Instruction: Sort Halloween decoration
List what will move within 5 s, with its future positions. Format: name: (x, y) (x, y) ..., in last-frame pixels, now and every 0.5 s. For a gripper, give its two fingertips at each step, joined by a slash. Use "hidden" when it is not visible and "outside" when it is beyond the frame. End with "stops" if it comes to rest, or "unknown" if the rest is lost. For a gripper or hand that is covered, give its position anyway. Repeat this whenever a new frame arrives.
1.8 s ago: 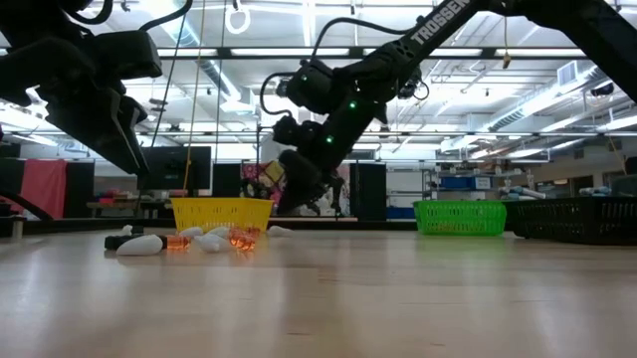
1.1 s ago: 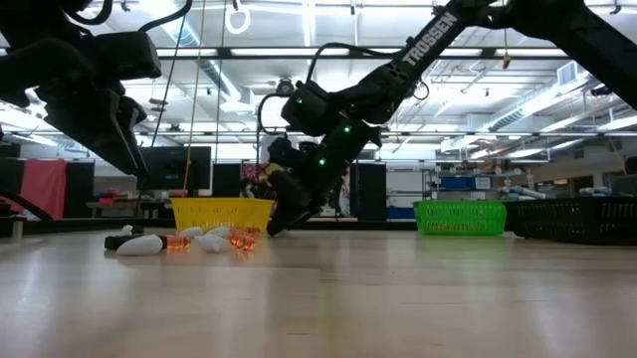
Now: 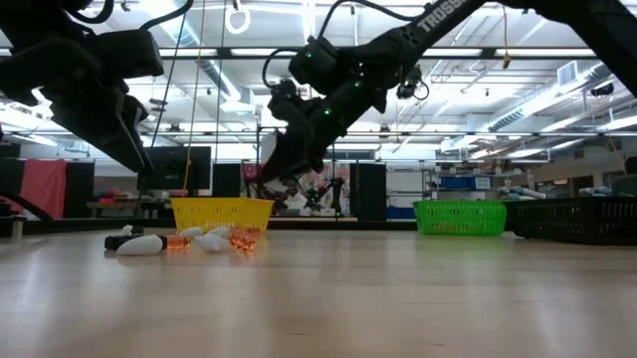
robot's left gripper: (147, 170)/(141, 168) (151, 168)/(144, 166) (144, 169)/(137, 166) (144, 167)/(137, 164) (141, 168)/(134, 166) (142, 166)/(134, 162) (155, 156)/(148, 152) (171, 183)/(166, 181) (166, 177)/(162, 175) (135, 215)/(123, 217) (147, 236)/(125, 241)
robot's right gripper: (259, 179)/(262, 182) (227, 117)/(231, 120) (218, 183)/(224, 185) (214, 182)/(225, 187) (222, 124)/(230, 128) (252, 149)/(259, 153) (263, 161)/(269, 165) (289, 171)/(294, 172) (293, 178)/(298, 178) (297, 184)/(303, 184) (299, 187)/(304, 186)

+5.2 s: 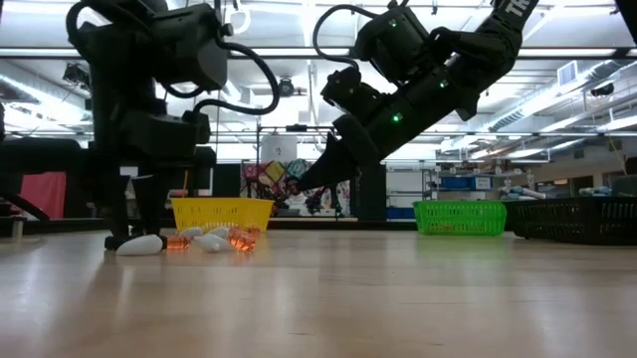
small black figurine: (137, 232) (163, 218) (202, 198) (250, 178) (279, 164) (282, 164) (294, 169) (377, 163) (473, 152) hidden hidden
robot's left gripper: (146, 242)/(124, 247) (131, 243)/(129, 244) (192, 203)/(192, 204) (254, 181)/(254, 181) (278, 167)/(277, 168) (284, 165)/(284, 165) (280, 167)/(278, 174) (244, 186)/(240, 194) (244, 187)/(240, 194) (244, 187)/(240, 194) (242, 189)/(233, 198)
robot's right gripper: (299, 187)/(304, 186) (299, 187)/(304, 186) (294, 179)/(299, 178) (287, 161)/(291, 156) (287, 159)/(292, 154) (289, 158)/(291, 156) (293, 163)/(294, 162) (373, 160)/(373, 158) (537, 157)/(539, 155) (568, 206)/(570, 203) (547, 175)/(552, 172)

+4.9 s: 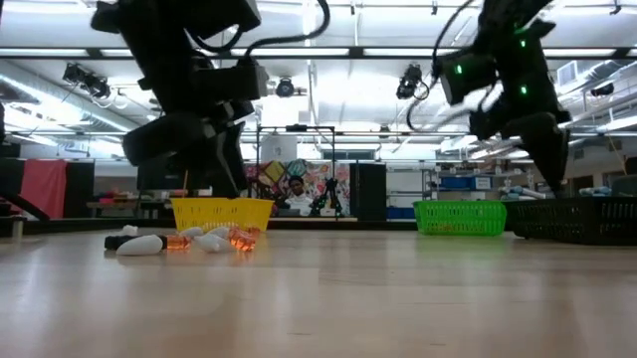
robot's left gripper: (242, 188)/(234, 196) (218, 174)/(208, 182) (176, 168)/(158, 170) (162, 154)/(139, 153) (172, 156)/(153, 157) (172, 161)/(154, 162) (172, 162)/(154, 164) (165, 167)/(146, 169) (150, 171)/(131, 173) stops
robot's right gripper: (559, 185)/(563, 181) (536, 167)/(541, 167) (416, 148)/(420, 152) (315, 156)/(317, 157) (259, 156)/(261, 161) (223, 189)/(224, 189) (227, 238)/(227, 233) (235, 248)/(235, 244) (294, 224)/(292, 219) (398, 174)/(401, 168) (435, 202)/(441, 198)

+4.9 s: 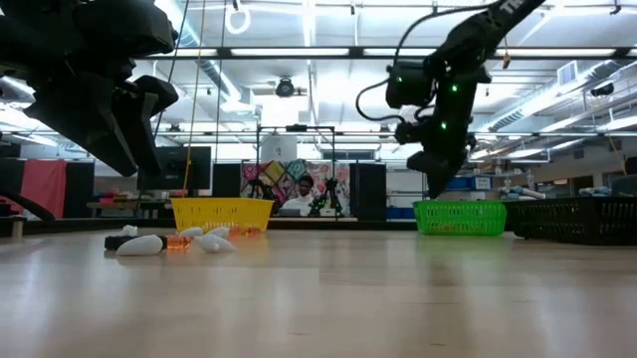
translucent orange pumpkin: (253, 233) (253, 233) (253, 233) (253, 233) (253, 233) (253, 233) (253, 233) (258, 233) (288, 232) (298, 232) (301, 232)
robot's left gripper: (151, 171)/(132, 173) (151, 171)/(132, 173) (158, 177)/(143, 180) (171, 175)/(159, 179) (160, 205)/(144, 212) (159, 210)/(142, 218) (163, 208)/(148, 216) stops
robot's right gripper: (432, 198)/(438, 193) (429, 194)/(437, 190) (323, 162)/(330, 164) (254, 209)/(272, 211) (242, 230)/(262, 228) (240, 224)/(259, 222) (235, 240)/(251, 236) (246, 241)/(252, 239) (305, 220)/(308, 218) (288, 223)/(294, 220) (290, 239)/(300, 236)

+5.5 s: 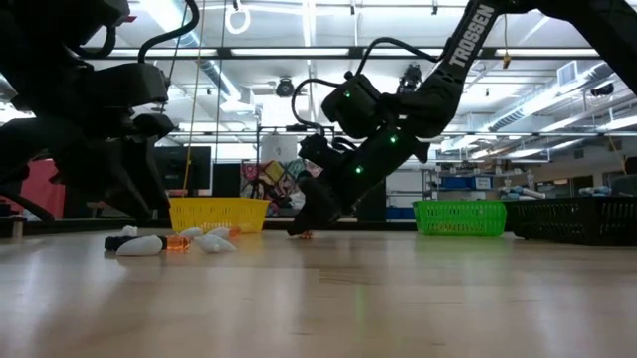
translucent orange pumpkin: (304, 233) (327, 233) (329, 234) (329, 234) hidden hidden hidden hidden hidden hidden hidden
robot's right gripper: (296, 242)/(300, 240) (305, 222)/(309, 221) (312, 226)/(317, 225) (319, 233)/(326, 232) (321, 247)/(325, 246) (335, 239)/(339, 237) (386, 195)/(389, 191) (427, 192)/(433, 188) (432, 209)/(443, 206) (390, 147)/(398, 149) (301, 166)/(305, 173)

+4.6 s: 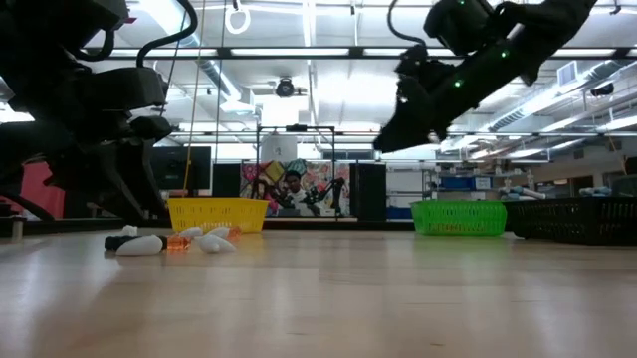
robot's left gripper: (157, 212)/(142, 220) (157, 212)/(143, 220) (158, 211)/(144, 219) (160, 210)/(146, 217) (161, 209)/(148, 217) (154, 213)/(140, 221) (147, 217)/(133, 225) (134, 203)/(123, 210) (144, 172)/(135, 179) (151, 166)/(144, 172) (159, 165)/(153, 171)
robot's right gripper: (374, 148)/(381, 151) (283, 174)/(288, 180) (242, 167)/(251, 174) (219, 174)/(230, 180) (183, 192)/(201, 194) (190, 252)/(202, 244) (205, 258)/(208, 253) (216, 216)/(221, 214) (214, 162)/(221, 163) (235, 155)/(242, 157) (219, 185)/(226, 186)

